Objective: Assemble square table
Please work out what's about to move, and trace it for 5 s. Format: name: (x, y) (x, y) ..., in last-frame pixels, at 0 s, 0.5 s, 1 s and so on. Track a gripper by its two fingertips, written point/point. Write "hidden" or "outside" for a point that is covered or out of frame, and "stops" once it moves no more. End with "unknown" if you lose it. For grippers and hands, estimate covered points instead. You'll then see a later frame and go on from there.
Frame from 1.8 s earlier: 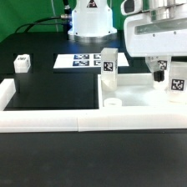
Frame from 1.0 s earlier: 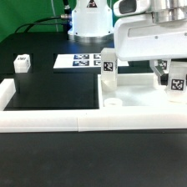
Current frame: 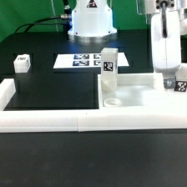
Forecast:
gripper: (170, 81)/(170, 86) (169, 77)/outside (160, 80)/outside (167, 82)/outside (174, 80)/(185, 85) (181, 80)/(181, 86) (169, 81)/outside (163, 81)/outside (172, 83)/outside (172, 83)/outside (176, 82)/(183, 87)

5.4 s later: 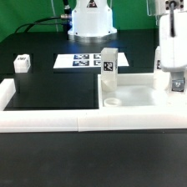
white table leg with tags: (177, 84) (172, 84) stops
gripper: (179, 83)/(178, 87) (179, 82)/(174, 89) (180, 72)/(178, 81) (176, 61)/(176, 66) (176, 61)/(176, 67) (118, 48)/(130, 47) (91, 43)/(113, 40) (68, 40)/(98, 37) (23, 27)/(52, 26) (15, 29)/(44, 28) (6, 58)/(33, 55)

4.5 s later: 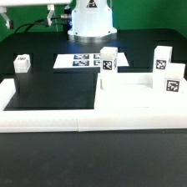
white table leg with tags: (22, 63) (22, 63) (22, 63) (23, 63) (23, 63) (23, 63) (23, 63) (23, 63) (24, 59) (25, 38) (28, 30)
gripper: (15, 29)/(44, 28) (6, 58)/(33, 55) (12, 69)/(38, 65) (8, 70)/(33, 65) (3, 68)/(27, 63) (6, 67)/(30, 64) (11, 66)/(24, 64) (12, 66)/(23, 64) (13, 64)/(23, 63) (14, 37)/(26, 35) (15, 33)/(28, 31)

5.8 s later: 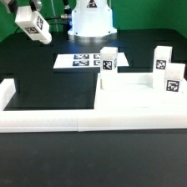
white table leg with tags: (33, 25) (93, 46) (101, 53) (107, 61) (107, 62) (125, 61) (121, 69) (118, 73) (115, 74) (112, 75) (111, 75)
gripper: (18, 13)/(33, 11) (84, 24)/(103, 25) (92, 29)/(111, 29) (100, 41)/(117, 43) (103, 39)/(120, 41) (121, 41)/(139, 43) (114, 42)/(132, 44) (109, 52)/(126, 54) (108, 52)/(125, 54) (105, 52)/(122, 54) (104, 53)/(121, 55)

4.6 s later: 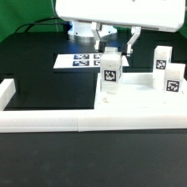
white table leg with tags: (111, 75) (110, 75) (103, 75) (96, 74) (105, 74) (114, 74) (112, 74) (109, 75) (109, 75) (110, 75) (112, 75)
white table leg with tags: (109, 67) (108, 67) (108, 67) (108, 67) (108, 67) (108, 67) (107, 67) (107, 67) (106, 67) (103, 68) (102, 68)
white table leg with tags: (162, 66) (160, 66) (160, 66) (160, 66) (160, 66) (160, 66) (160, 66) (160, 66) (158, 66) (155, 65) (153, 65)
gripper: (105, 52)/(122, 54) (104, 53)/(121, 55) (101, 52)/(118, 54) (92, 51)/(109, 53) (103, 50)/(121, 52) (109, 52)/(126, 53) (105, 52)/(122, 54) (101, 52)/(119, 54) (102, 52)/(119, 54) (105, 52)/(123, 54) (108, 52)/(125, 54)

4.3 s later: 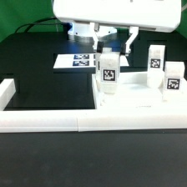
white table leg with tags: (110, 75) (111, 75) (113, 75) (113, 75) (114, 75) (115, 74) (113, 76) (112, 81) (113, 84) stops
white table leg with tags: (104, 68) (102, 68) (101, 68) stops
white table leg with tags: (156, 65) (154, 65) (152, 64) (152, 64) stops
gripper: (103, 52)/(120, 54) (108, 52)/(126, 54) (107, 52)/(124, 54) (107, 52)/(125, 54) (111, 49)/(128, 51) (108, 51)/(125, 53) (106, 55)/(123, 57) (107, 60)/(124, 63) (99, 60)/(132, 64) (96, 60)/(135, 65) (97, 47)/(138, 49)

